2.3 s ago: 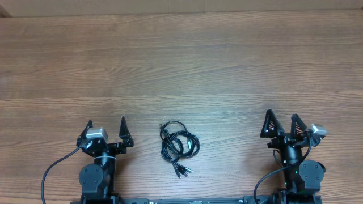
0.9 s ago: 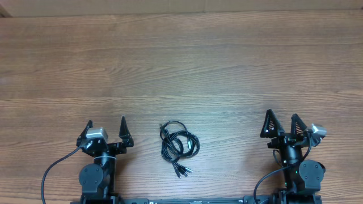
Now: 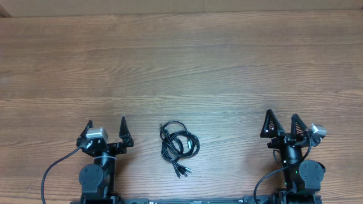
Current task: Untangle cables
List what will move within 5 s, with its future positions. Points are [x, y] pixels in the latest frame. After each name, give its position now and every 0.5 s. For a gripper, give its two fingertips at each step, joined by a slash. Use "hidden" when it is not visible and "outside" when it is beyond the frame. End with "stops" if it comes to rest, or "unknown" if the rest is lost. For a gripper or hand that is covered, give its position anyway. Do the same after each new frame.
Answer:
robot's left gripper: [93, 121]/[123, 118] [93, 121]/[123, 118] [93, 121]/[123, 118] [93, 121]/[123, 118] [96, 126]/[125, 123] [90, 120]/[122, 117] [92, 110]/[125, 108] [112, 108]/[141, 112] [128, 106]/[156, 115] [131, 104]/[158, 113] [137, 106]/[164, 116]

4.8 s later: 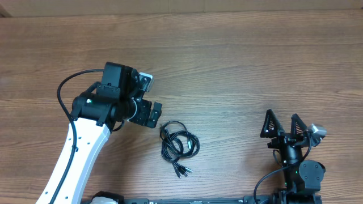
tangled black cable bundle: [179, 146] [179, 146] [179, 146] [179, 146] [179, 146] [179, 146] [179, 146] [180, 144] [180, 144] [184, 140] [184, 136]
robot's left gripper: [134, 104]/[161, 113] [148, 113]/[173, 124] [157, 122]/[180, 135] [156, 128]/[181, 139] [158, 139]/[186, 144] [154, 149]/[182, 153] [147, 155]/[174, 154] [146, 160]/[172, 155] [143, 158]/[169, 152] [146, 147]/[171, 140] [149, 138]/[174, 133]

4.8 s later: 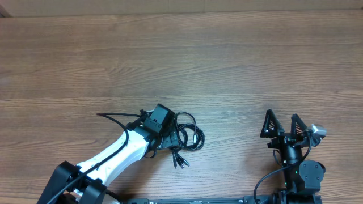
tangled black cable bundle: [185, 137] [183, 134] [178, 134] [183, 131] [196, 109] [211, 99] [225, 95] [240, 91] [246, 86] [247, 81] [248, 76]
robot's left gripper: [146, 145]/[171, 138] [149, 136]/[169, 136] [158, 135]/[163, 135] [169, 131]/[169, 131] [185, 100]/[185, 100] [200, 89]/[200, 89] [216, 80]/[216, 80] [229, 77]/[229, 77] [229, 76]/[229, 76] [230, 72]/[230, 72] [233, 64]/[234, 64]
robot's right gripper: [270, 111]/[292, 115] [270, 111]/[292, 115] [270, 111]/[292, 115] [270, 111]/[292, 115] [270, 111]/[293, 115] [270, 111]/[292, 115] [266, 117]/[289, 120] [270, 135]/[294, 138] [253, 113]/[272, 124] [251, 106]/[268, 121] [251, 101]/[267, 117]

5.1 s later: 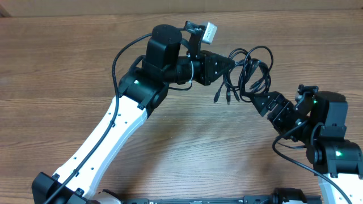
tangled black cable bundle: [248, 75] [252, 74] [253, 74] [246, 77] [240, 79] [233, 84] [227, 90] [232, 99] [235, 105] [238, 112] [239, 122]
robot's left gripper: [233, 64]/[234, 64] [236, 64]/[236, 64] [241, 66]/[241, 66] [230, 59]/[230, 59] [227, 57]/[227, 57] [223, 57]/[223, 57] [220, 70]/[220, 71] [223, 81]/[223, 81] [232, 91]/[232, 91] [233, 92]/[233, 93] [222, 76]/[232, 94]
robot's right gripper: [252, 98]/[267, 114] [259, 82]/[270, 101] [262, 87]/[276, 106] [260, 98]/[279, 115] [262, 104]/[283, 120] [263, 109]/[284, 125] [251, 115]/[275, 123] [250, 115]/[275, 114] [247, 116]/[268, 114] [245, 117]/[247, 116] [248, 119]/[248, 119]

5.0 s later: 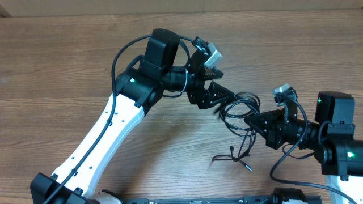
tangled black cable bundle: [239, 122] [251, 119] [249, 119] [248, 119] [248, 118] [247, 116] [242, 116] [244, 118] [248, 120] [252, 122] [247, 122]
robot's left gripper: [222, 76]/[232, 94] [221, 88]/[231, 116] [223, 85]/[241, 112] [225, 84]/[246, 103] [228, 86]/[242, 98] [238, 94]/[238, 94] [239, 94]/[239, 94] [247, 100]/[248, 100] [252, 108]/[252, 108] [242, 98]/[256, 117] [246, 103]/[247, 106]
robot's right gripper: [248, 119]/[248, 119] [259, 116]/[259, 116] [256, 115]/[256, 115] [256, 114]/[256, 114] [255, 114]/[255, 114] [254, 112]/[254, 112] [245, 110]/[266, 115] [257, 111]/[275, 116] [266, 111]/[266, 111] [262, 113]/[262, 113] [256, 113]/[256, 113]

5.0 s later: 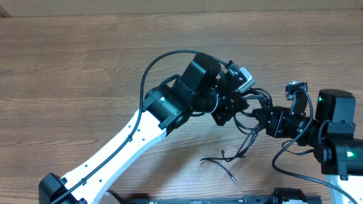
tangled black cable bundle: [247, 122] [238, 116] [241, 118] [243, 120] [242, 120] [238, 122] [231, 126] [240, 127] [246, 126] [242, 129] [243, 131]
robot's left gripper: [246, 103]/[247, 106] [240, 99]/[240, 99] [243, 104]/[243, 104] [245, 105]/[245, 105] [246, 97]/[246, 97] [248, 85]/[248, 85] [239, 106]/[239, 106] [246, 103]/[246, 103] [251, 108]/[251, 108] [251, 109]/[251, 109] [256, 107]/[256, 107]
robot's right gripper: [256, 113]/[256, 113] [249, 113]/[273, 117] [257, 111]/[270, 111] [257, 110]/[258, 110] [256, 115]/[256, 115] [247, 121]/[261, 118] [249, 105]/[274, 98] [250, 107]/[275, 95] [254, 96]/[265, 86] [247, 97]/[253, 90] [249, 93]/[249, 93]

